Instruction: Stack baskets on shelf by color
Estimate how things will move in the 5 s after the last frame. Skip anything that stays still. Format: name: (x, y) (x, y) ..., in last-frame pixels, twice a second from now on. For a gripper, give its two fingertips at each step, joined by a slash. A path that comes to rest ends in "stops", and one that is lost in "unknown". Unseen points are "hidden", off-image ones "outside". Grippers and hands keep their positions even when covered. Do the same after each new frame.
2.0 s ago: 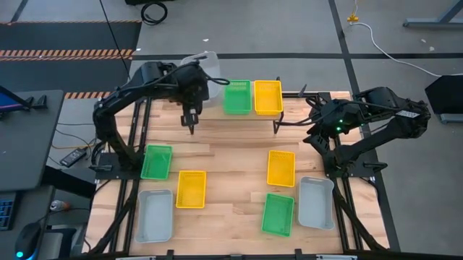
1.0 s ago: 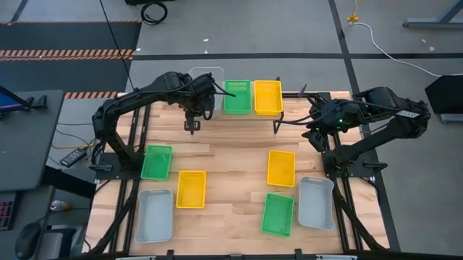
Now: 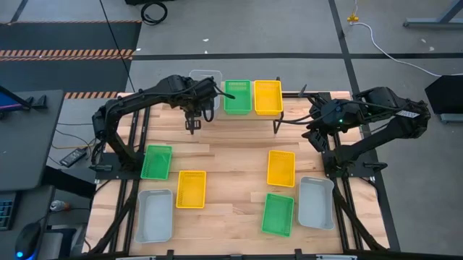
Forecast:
green plastic basket: (278, 214) (278, 214) (278, 214) (278, 214) (278, 214) (278, 214) (278, 214) (278, 214) (278, 214) (274, 205) (254, 160)
robot's left gripper: (198, 107)/(198, 111) (200, 105)/(201, 109) (209, 138)/(210, 144) (200, 172)/(201, 178) (190, 192)/(190, 204) (184, 208)/(182, 220) (193, 215)/(193, 226) (198, 214)/(199, 225) (201, 213)/(204, 222) (195, 219)/(197, 229) (194, 222)/(197, 231)
robot's right gripper: (302, 136)/(307, 129) (298, 137)/(302, 129) (290, 161)/(294, 149) (284, 189)/(285, 175) (278, 194)/(281, 180) (285, 208)/(288, 195) (282, 208)/(285, 194) (280, 241)/(281, 227) (282, 246)/(284, 232) (275, 238)/(275, 237) (252, 207)/(252, 207)

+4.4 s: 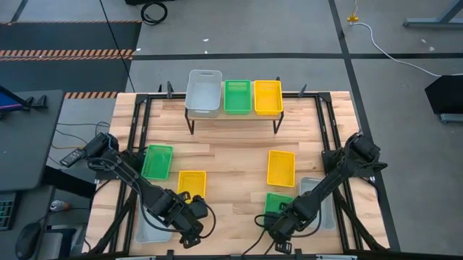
green plastic basket: (278, 214) (258, 169) (237, 124) (234, 97) (239, 92) (239, 92) (239, 91) (239, 90) (239, 97) stops
robot's left gripper: (196, 219)/(198, 229) (194, 221)/(197, 231) (195, 222)/(197, 231) (195, 222)/(197, 231) (201, 224)/(203, 233) (209, 220)/(211, 229) (208, 219)/(210, 228) (208, 219)/(210, 228) (208, 219)/(210, 228) (207, 216)/(210, 225) (210, 212)/(212, 221)
robot's right gripper: (278, 237)/(278, 234) (258, 219)/(258, 219) (234, 152)/(234, 151) (237, 111)/(237, 111) (244, 107)/(244, 107) (244, 109)/(244, 107) (245, 106)/(245, 102) (242, 105)/(242, 103) (243, 110)/(243, 105) (248, 121)/(249, 113) (268, 164)/(269, 155)

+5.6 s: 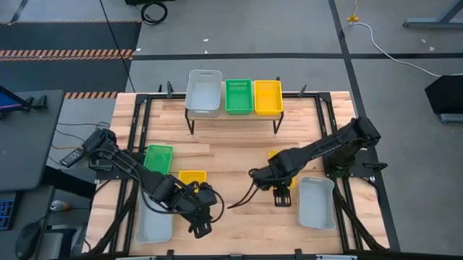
yellow plastic basket: (281, 168) (281, 169) (280, 169) (274, 159) (264, 126) (269, 94) (268, 94) (268, 96) stops
robot's left gripper: (210, 209)/(213, 218) (211, 211)/(214, 219) (210, 211)/(213, 220) (208, 208)/(212, 217) (211, 207)/(214, 215) (212, 204)/(216, 213) (212, 203)/(216, 212) (212, 204)/(216, 212) (212, 204)/(216, 212) (196, 216)/(198, 225) (170, 230)/(170, 240)
robot's right gripper: (280, 194)/(280, 186) (275, 191)/(275, 182) (277, 188)/(277, 185) (274, 181)/(274, 181) (265, 137)/(265, 137) (268, 106)/(268, 106) (269, 109)/(269, 108) (269, 109)/(269, 109) (267, 111)/(267, 108) (268, 107)/(270, 101) (262, 134)/(263, 128)

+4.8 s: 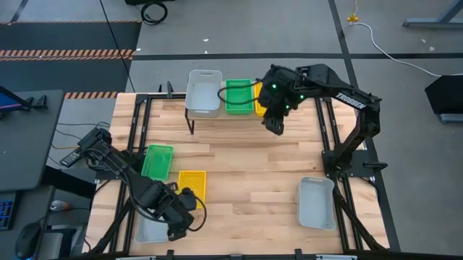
gray plastic basket: (155, 216) (155, 216) (155, 216) (155, 216) (158, 207) (166, 193) (191, 163) (207, 129) (201, 82) (198, 71) (200, 74)
robot's left gripper: (180, 213)/(181, 223) (155, 240)/(154, 255) (149, 242)/(149, 258) (153, 241)/(153, 249) (156, 246)/(156, 246) (168, 224)/(168, 224) (191, 194)/(191, 194) (207, 158)/(207, 158) (201, 111)/(201, 111) (191, 97)/(191, 97) (198, 99)/(198, 100)
robot's right gripper: (263, 124)/(264, 118) (263, 144)/(263, 136) (263, 155)/(264, 144) (267, 162)/(268, 151) (267, 161)/(268, 151) (267, 161)/(268, 150) (272, 161)/(272, 149) (272, 158)/(271, 147) (270, 154)/(271, 142) (267, 144)/(271, 133) (267, 143)/(271, 133)

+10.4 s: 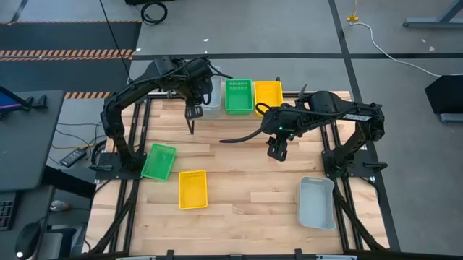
robot's left gripper: (199, 97)/(200, 102) (199, 106)/(200, 111) (202, 137)/(203, 143) (189, 152)/(190, 156) (183, 181)/(185, 187) (157, 183)/(160, 187) (151, 181)/(153, 185) (153, 176)/(154, 184) (158, 175)/(158, 181) (158, 168)/(157, 176) (170, 173)/(170, 179)
robot's right gripper: (267, 143)/(271, 133) (264, 144)/(267, 133) (244, 167)/(246, 156) (228, 181)/(228, 171) (269, 199)/(268, 189) (280, 202)/(277, 191) (280, 199)/(278, 188) (277, 195)/(277, 185) (276, 195)/(277, 185) (272, 195)/(273, 185) (266, 195)/(267, 185)

